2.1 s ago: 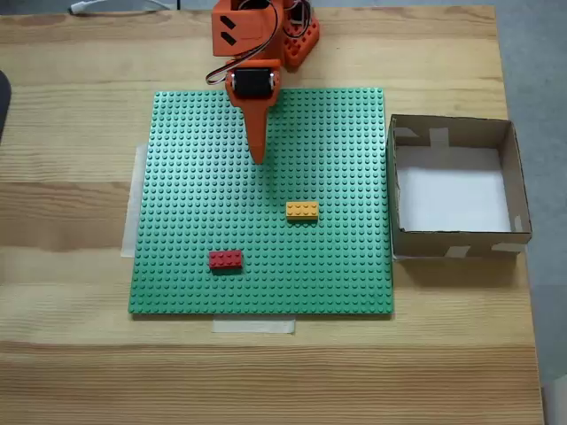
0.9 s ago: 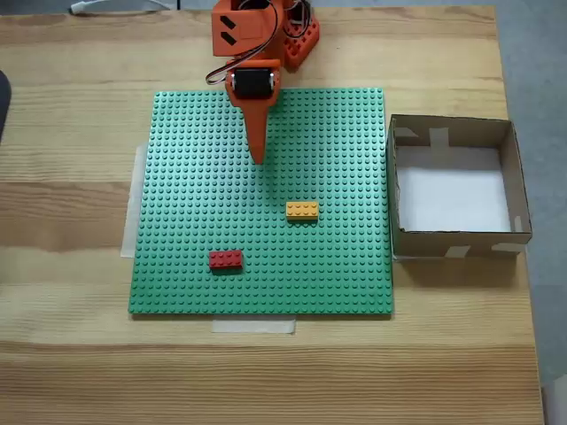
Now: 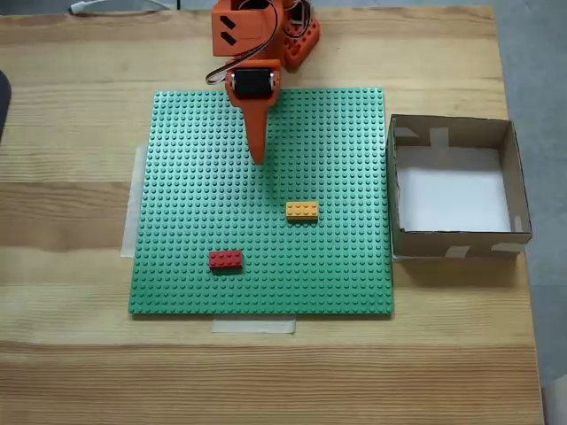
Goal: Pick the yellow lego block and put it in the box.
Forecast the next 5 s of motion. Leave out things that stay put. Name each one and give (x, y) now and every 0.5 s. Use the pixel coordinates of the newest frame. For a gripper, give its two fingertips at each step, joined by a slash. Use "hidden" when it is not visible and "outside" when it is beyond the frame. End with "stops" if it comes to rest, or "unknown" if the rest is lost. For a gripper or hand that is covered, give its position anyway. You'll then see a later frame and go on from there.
orange robot gripper: (258, 161)/(258, 164) (258, 161)/(258, 164) (258, 161)/(258, 164) (258, 161)/(258, 164) (258, 161)/(258, 164) (258, 161)/(258, 164) (258, 161)/(258, 164) (258, 161)/(258, 164) (258, 161)/(258, 164) (258, 158)/(258, 161) (258, 146)/(258, 149)

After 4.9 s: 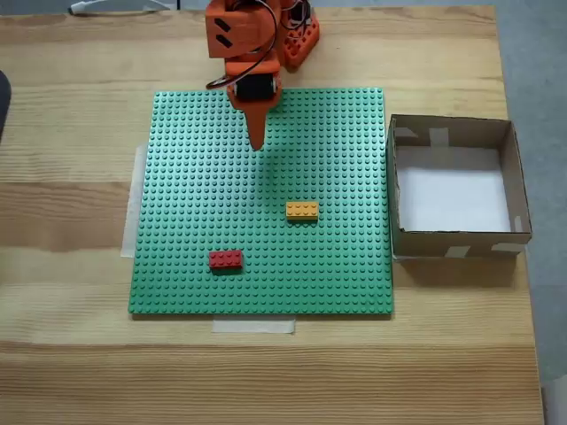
yellow lego block: (302, 211) (302, 211) (302, 211) (302, 211) (302, 211) (302, 211) (302, 211) (302, 211) (302, 211) (306, 204) (312, 192)
orange robot gripper: (257, 147)/(257, 150) (263, 143)/(263, 145) (282, 170)/(283, 184) (297, 193)/(300, 217) (299, 199)/(304, 230) (301, 204)/(306, 237) (301, 205)/(306, 232) (302, 206)/(305, 225) (301, 206)/(303, 223) (304, 199)/(306, 216) (311, 188)/(313, 203)

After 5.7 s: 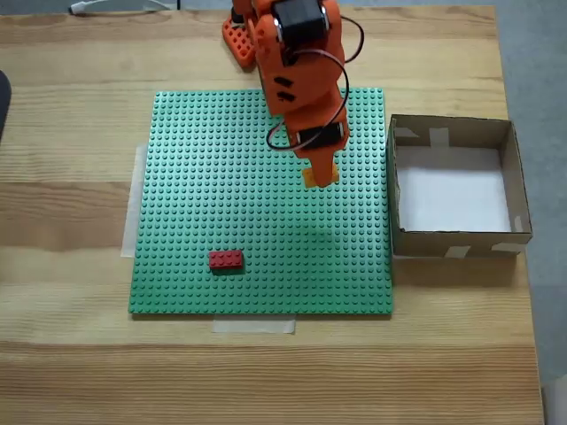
yellow lego block: (321, 176) (371, 160) (422, 144) (454, 142) (456, 164) (459, 186) (461, 200) (460, 203) stops
orange robot gripper: (320, 172)/(323, 186) (368, 156)/(378, 169) (417, 140)/(432, 152) (447, 139)/(465, 150) (450, 160)/(467, 171) (453, 182)/(468, 193) (457, 192)/(473, 203) (462, 186)/(481, 196) (467, 179)/(489, 190) (410, 176)/(425, 184) (337, 173)/(343, 178)

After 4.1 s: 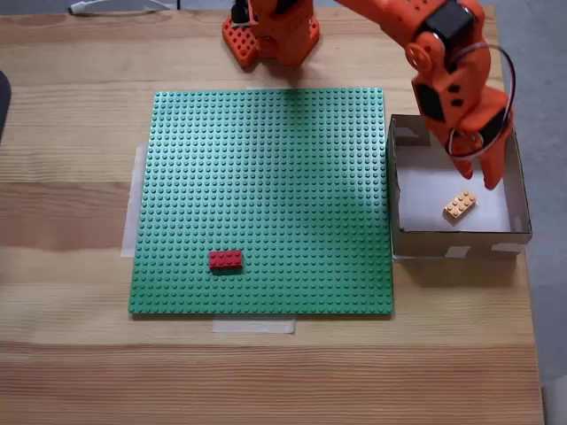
orange robot gripper: (468, 178)/(491, 189) (395, 175)/(409, 183) (323, 172)/(327, 177) (281, 160)/(281, 163) (269, 158)/(269, 161) (258, 161)/(258, 164) stops

